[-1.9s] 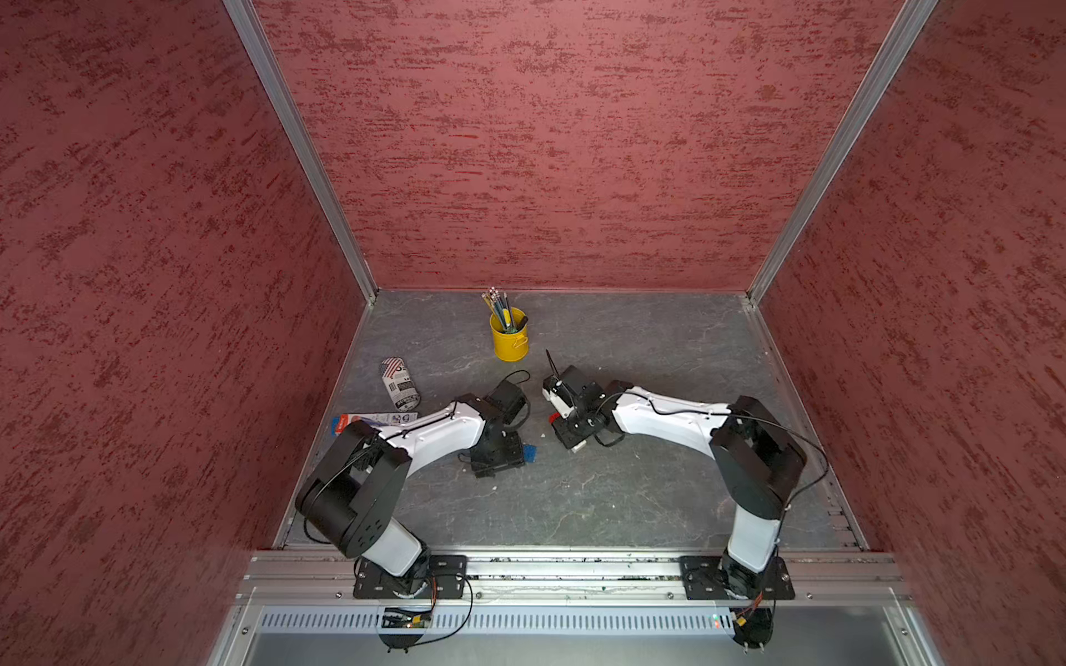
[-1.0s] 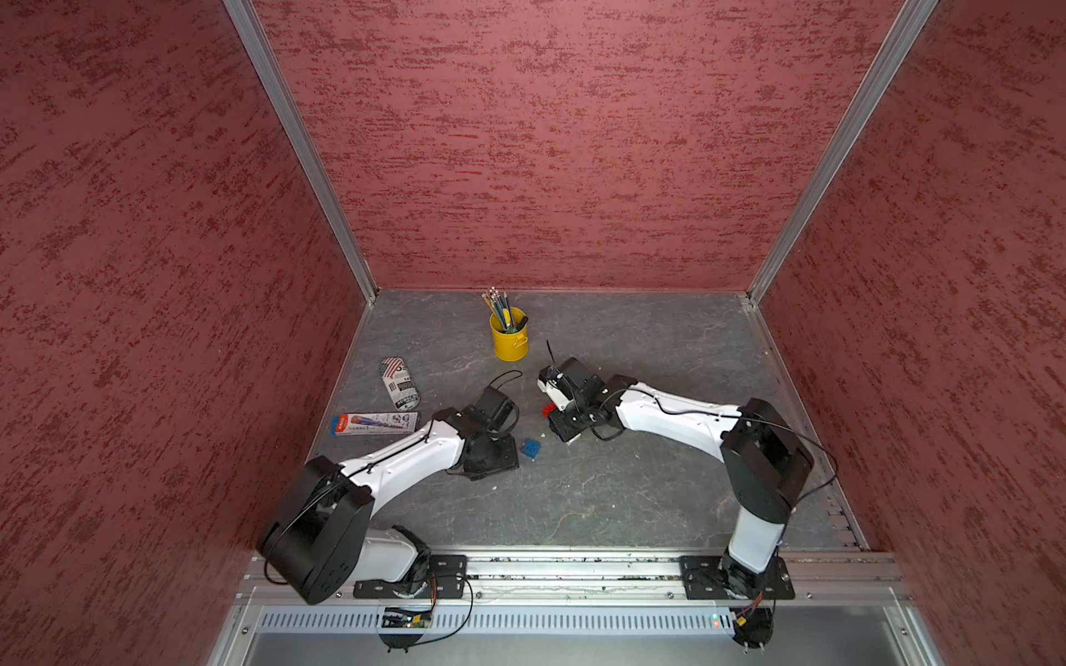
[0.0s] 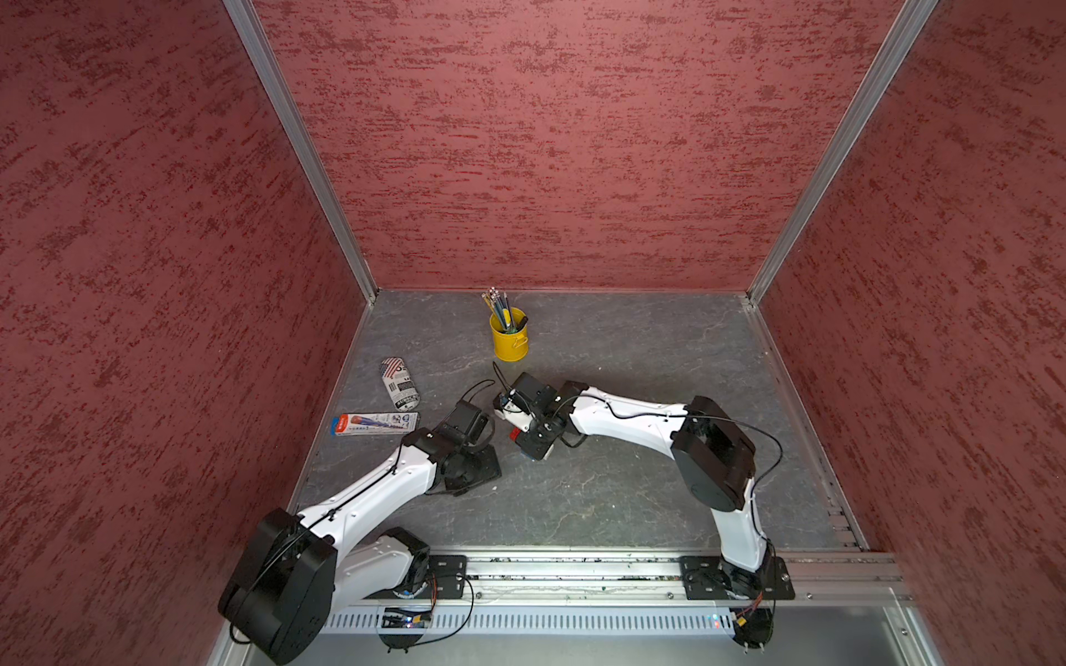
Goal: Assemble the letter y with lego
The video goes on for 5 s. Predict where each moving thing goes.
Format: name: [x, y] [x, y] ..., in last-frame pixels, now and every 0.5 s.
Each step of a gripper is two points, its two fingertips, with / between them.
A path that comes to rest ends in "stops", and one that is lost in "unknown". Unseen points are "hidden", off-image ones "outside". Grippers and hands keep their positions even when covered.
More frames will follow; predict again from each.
red, blue and white lego piece: [526, 443] [526, 443] [526, 443] [527, 443] [528, 445] [530, 444] [538, 440] [561, 428] [571, 428] stops
robot's left gripper: [476, 482]/[499, 472] [474, 483]/[498, 472] [474, 483]/[497, 472] [474, 484]/[497, 473] [475, 480]/[498, 470] [475, 481]/[498, 470] [478, 473]/[501, 463] [484, 469]/[507, 460] [487, 469]/[510, 460] [501, 456]/[525, 449] [528, 443]/[551, 439]
robot's right gripper: [527, 447]/[534, 437] [526, 449]/[533, 439] [525, 447]/[533, 438] [527, 447]/[536, 437] [530, 449]/[539, 440] [530, 449]/[539, 440] [539, 442]/[548, 434] [563, 431]/[573, 424] [566, 434]/[582, 422] [576, 410]/[596, 400] [600, 413]/[620, 407]

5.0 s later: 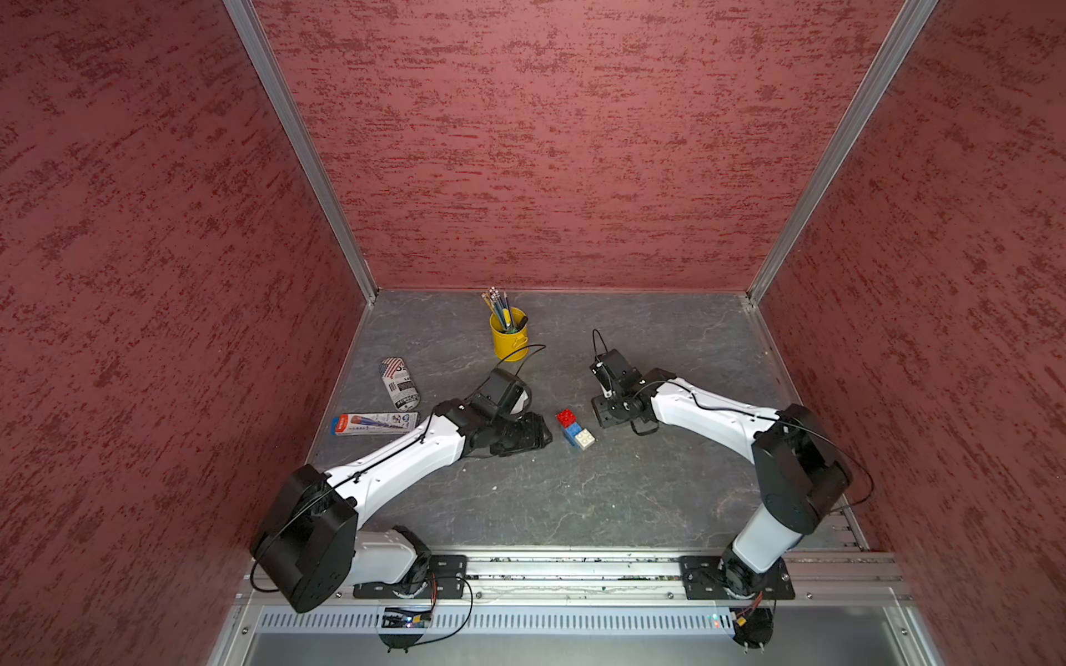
red and white lego piece: [605, 420] [605, 420] [591, 406] [560, 411] [538, 445] stops
robot's left gripper: [528, 443]/[551, 439] [527, 443]/[550, 439] [519, 442]/[541, 436] [495, 446]/[518, 437] [488, 454]/[510, 444] [489, 456]/[511, 446] [505, 447]/[525, 437] [519, 453]/[535, 442] stops
robot's right gripper: [600, 413]/[620, 407] [598, 414]/[613, 410] [600, 413]/[611, 409] [555, 414]/[564, 407] [539, 448]/[547, 439] [535, 452]/[546, 437] [546, 420]/[564, 406] [576, 424]/[595, 414] [576, 420]/[595, 411] [573, 432]/[593, 422] [566, 436]/[584, 425]

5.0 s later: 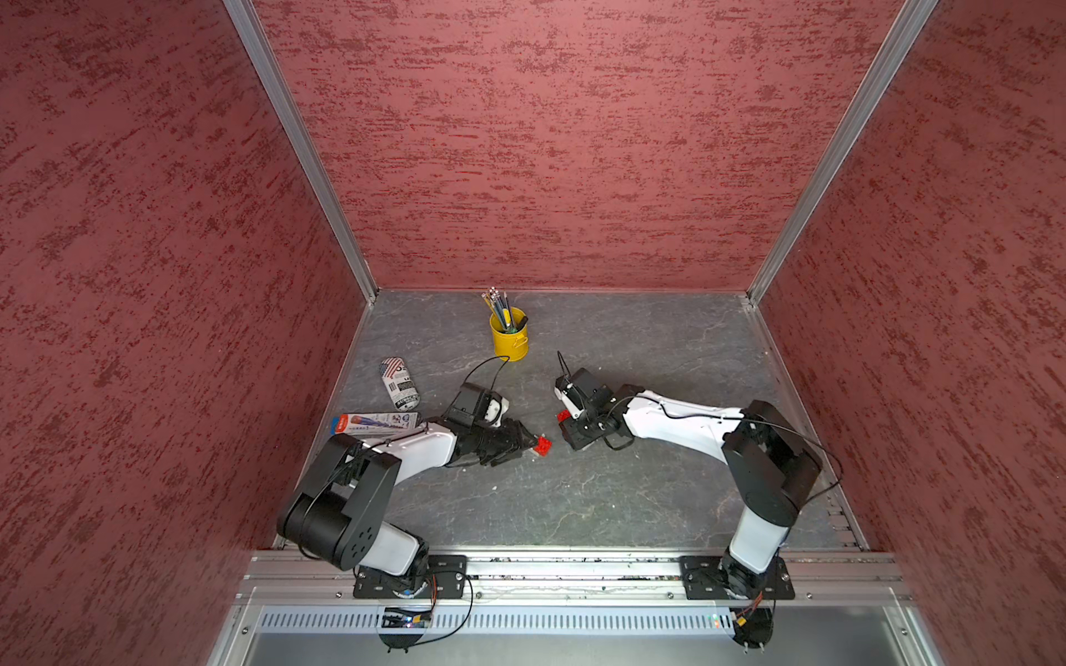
red, blue and white lego piece: [573, 430] [573, 430] [570, 423] [560, 431] [556, 436] [553, 440] [550, 441] stops
robot's right gripper: [566, 436]/[584, 425] [570, 438]/[580, 431] [565, 431]/[574, 424] [554, 439]/[563, 430] [551, 445]/[559, 435] stops

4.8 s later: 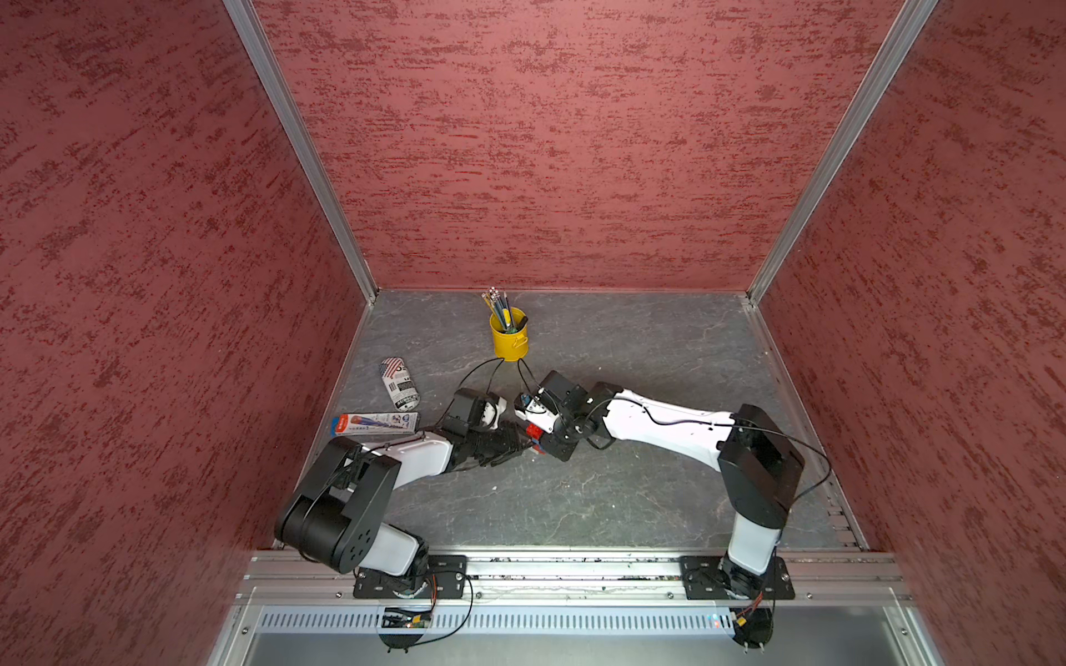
small blue lego brick: hidden hidden hidden [536, 443] [546, 437] [551, 445] [552, 451] [551, 456] stops
red, blue and white lego piece: [545, 441] [542, 441] [541, 441] [541, 440] [555, 430] [563, 440] [565, 445] [565, 450] stops
robot's left gripper: [519, 452]/[534, 443] [510, 455]/[526, 445] [502, 460]/[519, 450] [493, 466]/[510, 454] [487, 468]/[505, 456] [489, 467]/[506, 454] [493, 468]/[511, 455] stops
robot's right gripper: [547, 448]/[553, 437] [543, 447]/[550, 436] [543, 447]/[550, 436] [541, 447]/[548, 436] [549, 438]/[557, 430] [558, 449]/[565, 442] [558, 452]/[564, 446] [559, 458]/[565, 453] [560, 459]/[568, 453] [568, 448]/[578, 442] [582, 479]/[591, 476]

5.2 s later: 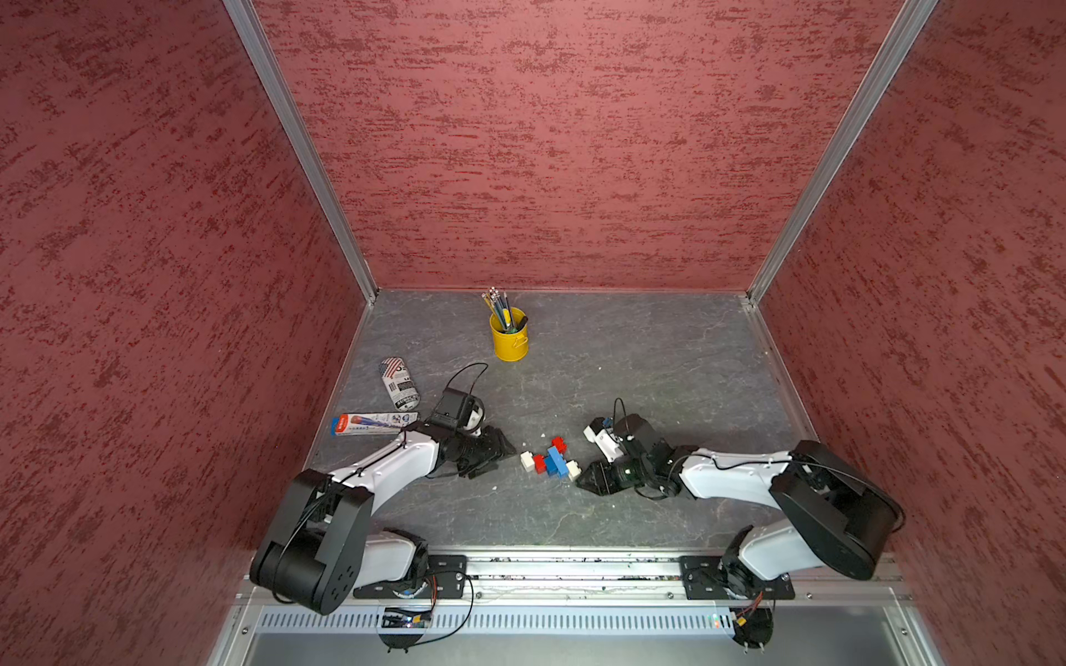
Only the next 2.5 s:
red, blue and white lego piece: [563, 458] [551, 446] [546, 441] stops
robot's left gripper: [497, 465]/[515, 453] [496, 463]/[515, 451] [494, 465]/[513, 452] [489, 453]/[511, 439] [453, 391]/[487, 375] [401, 388]/[440, 378]
robot's right gripper: [577, 483]/[585, 481] [569, 458]/[578, 456] [561, 444]/[571, 442] [568, 427]/[587, 423] [623, 373]/[660, 376] [704, 382]/[747, 398]

